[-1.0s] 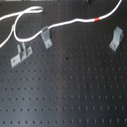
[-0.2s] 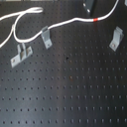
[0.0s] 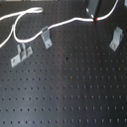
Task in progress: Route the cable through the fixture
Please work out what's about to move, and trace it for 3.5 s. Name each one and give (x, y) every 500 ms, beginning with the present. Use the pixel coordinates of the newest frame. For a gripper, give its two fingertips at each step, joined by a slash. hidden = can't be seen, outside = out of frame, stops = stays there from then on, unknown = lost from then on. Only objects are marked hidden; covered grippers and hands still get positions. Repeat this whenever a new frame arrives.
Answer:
white cable with red marker: (49, 28) (49, 27) (49, 27) (50, 26) (51, 25) (51, 24) (51, 23) (51, 23)
robot gripper: (125, 7)/(125, 5) (125, 8)/(125, 6) (125, 11)/(125, 9) (119, 16)/(121, 14) (115, 18)/(118, 16) (112, 20)/(115, 18) (108, 22)/(111, 20) (104, 24)/(106, 22)

